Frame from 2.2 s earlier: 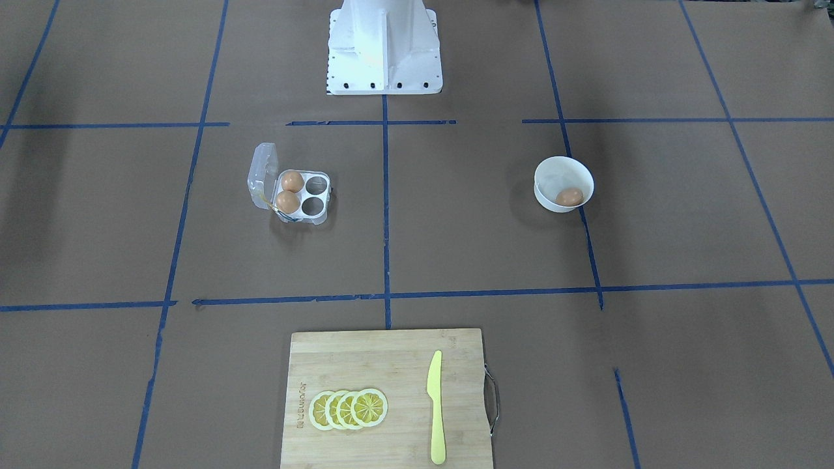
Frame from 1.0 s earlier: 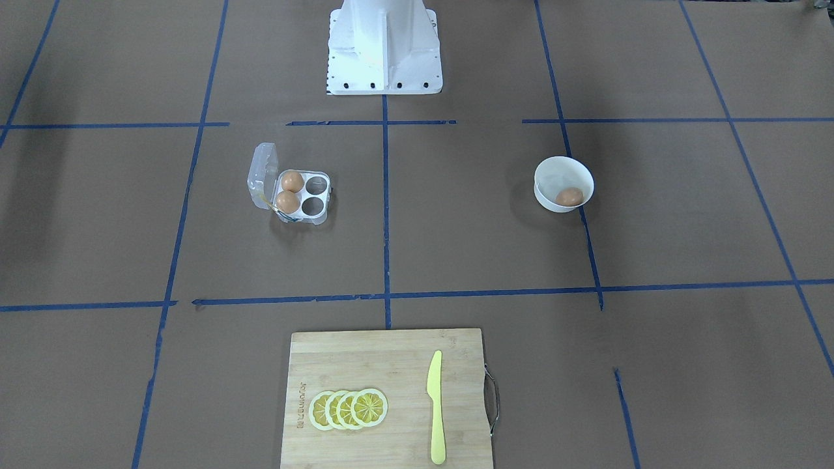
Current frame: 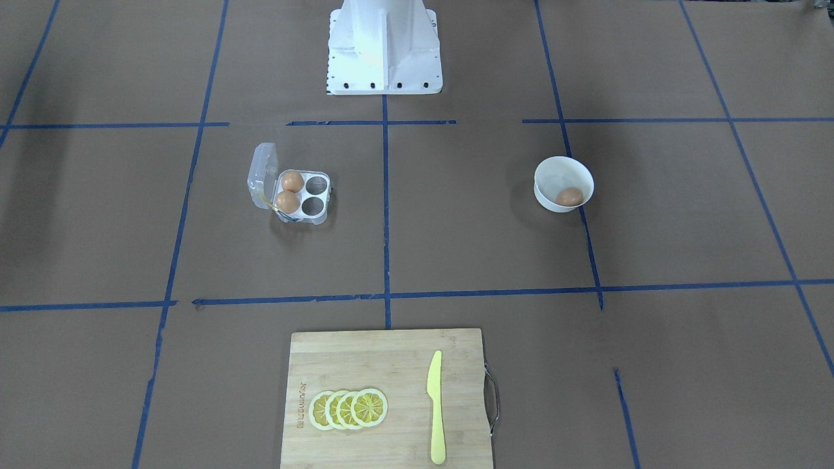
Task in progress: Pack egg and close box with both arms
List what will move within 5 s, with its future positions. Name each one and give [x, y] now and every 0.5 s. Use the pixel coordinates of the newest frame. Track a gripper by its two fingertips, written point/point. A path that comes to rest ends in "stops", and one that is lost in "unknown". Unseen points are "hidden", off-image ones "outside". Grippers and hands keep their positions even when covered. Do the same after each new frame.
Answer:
robot's left gripper: outside [814, 190]/[767, 164] [713, 205]/[669, 173] [644, 205]/[605, 175] [601, 204]/[564, 178] [583, 200]/[550, 177] [580, 200]/[552, 181] [576, 199]/[552, 179] stops

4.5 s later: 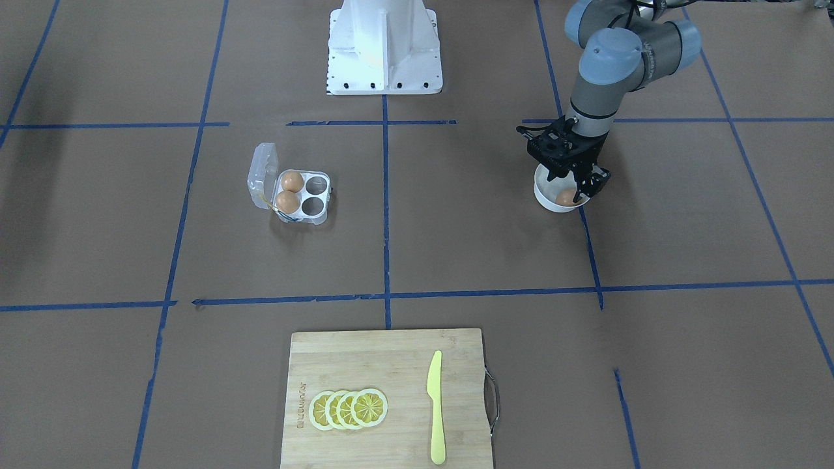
brown egg: [567, 197] [561, 193] [556, 190] [556, 188] [555, 186] [563, 179] [529, 180] [451, 175] [359, 166] [318, 167] [310, 171]
robot's left gripper: [575, 201]/[551, 181] [572, 201]/[549, 181] [571, 202]/[549, 182] [570, 202]/[549, 183] [566, 195]/[550, 181] [575, 187]/[559, 172] [551, 187]/[532, 173] [453, 181]/[435, 167] [361, 171]/[342, 158] [324, 172]/[303, 160] [320, 178]/[299, 167]

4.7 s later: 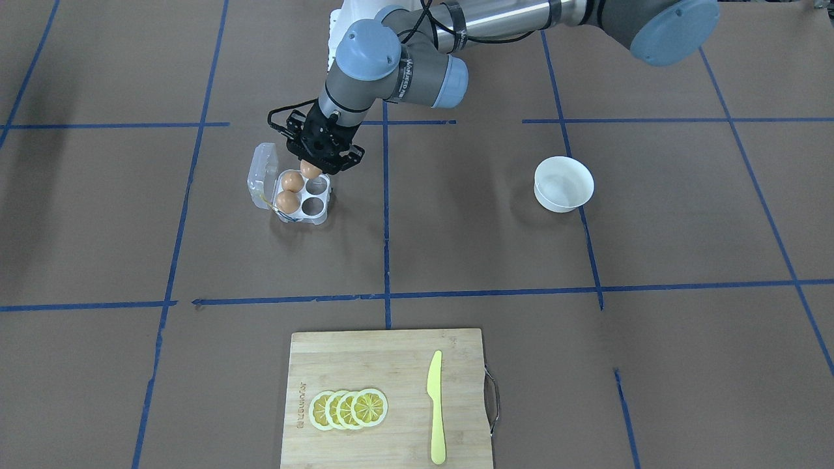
robot's left gripper: [321, 173]/[300, 161] [319, 180]/[298, 168] [319, 183]/[298, 172] [327, 188]/[290, 168] [334, 190]/[293, 169] [396, 201]/[355, 177] [482, 235]/[440, 207] [554, 261]/[509, 230] [629, 259]/[584, 227] [752, 248]/[701, 216] outside/[798, 199]
robot's right gripper: outside outside outside outside outside [37, 196]/outside [228, 208]/[189, 212] [348, 180]/[307, 181] [346, 150]/[303, 153] [248, 158]/[205, 157] [84, 176]/[36, 180]

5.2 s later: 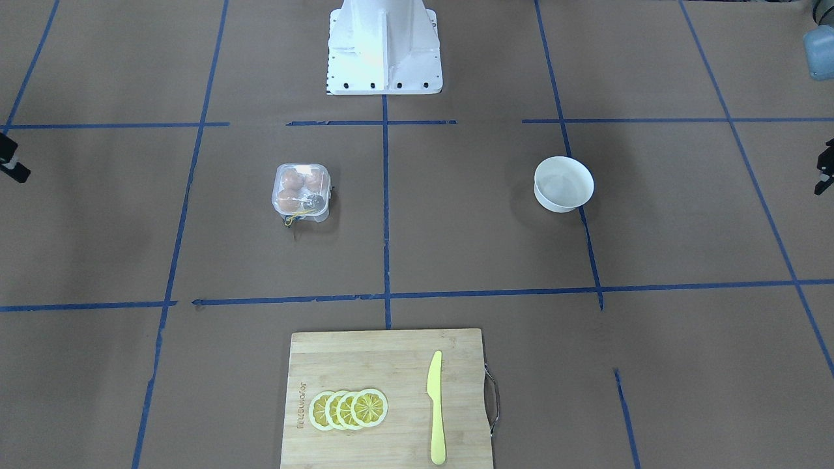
robot's left gripper: outside/[820, 193] outside outside outside outside outside outside outside outside outside outside
robot's right gripper: [19, 185]/outside outside outside outside outside outside outside outside outside outside outside

